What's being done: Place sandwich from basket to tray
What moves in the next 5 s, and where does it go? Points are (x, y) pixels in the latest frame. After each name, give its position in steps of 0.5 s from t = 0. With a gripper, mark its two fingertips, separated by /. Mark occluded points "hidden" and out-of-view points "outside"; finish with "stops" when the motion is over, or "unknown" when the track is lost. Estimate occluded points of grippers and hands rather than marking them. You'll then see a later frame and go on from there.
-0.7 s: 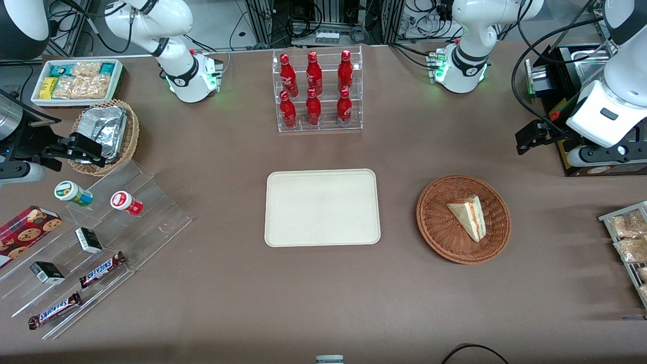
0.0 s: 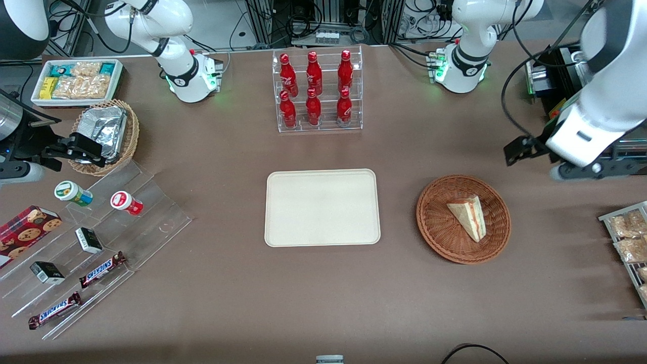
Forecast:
triangular sandwich: (468, 216) (468, 216) (468, 216) (468, 216) (468, 216) (464, 213) (457, 207) (451, 201) (430, 195) (397, 192) (371, 194)
gripper: (510, 163)/(551, 159) (484, 183)/(517, 176) (471, 194)/(498, 184) (471, 204)/(495, 194) (467, 208)/(488, 198) (471, 207)/(479, 203) (458, 201)/(463, 200) (454, 185)/(459, 185) (435, 177)/(440, 176) (399, 175)/(404, 174) (369, 176)/(374, 175)

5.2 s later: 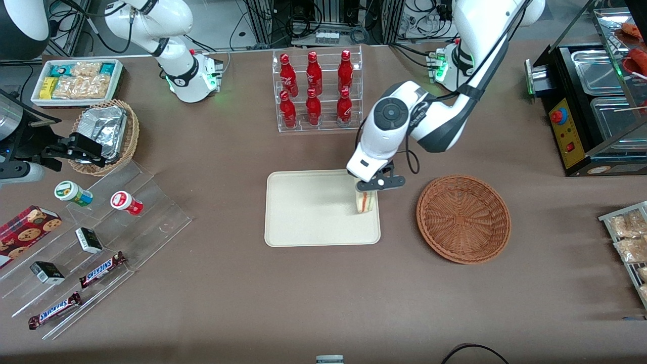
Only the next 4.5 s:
triangular sandwich: (364, 195) (360, 201) (355, 208) (349, 206) stops
gripper: (365, 178)/(370, 177) (357, 182)/(361, 181) (356, 194)/(360, 193) (348, 192)/(353, 192) (349, 194)/(353, 193) (347, 195)/(352, 195) (339, 197)/(360, 196) (339, 201)/(368, 199) (358, 200)/(390, 195) (408, 180)/(446, 180)

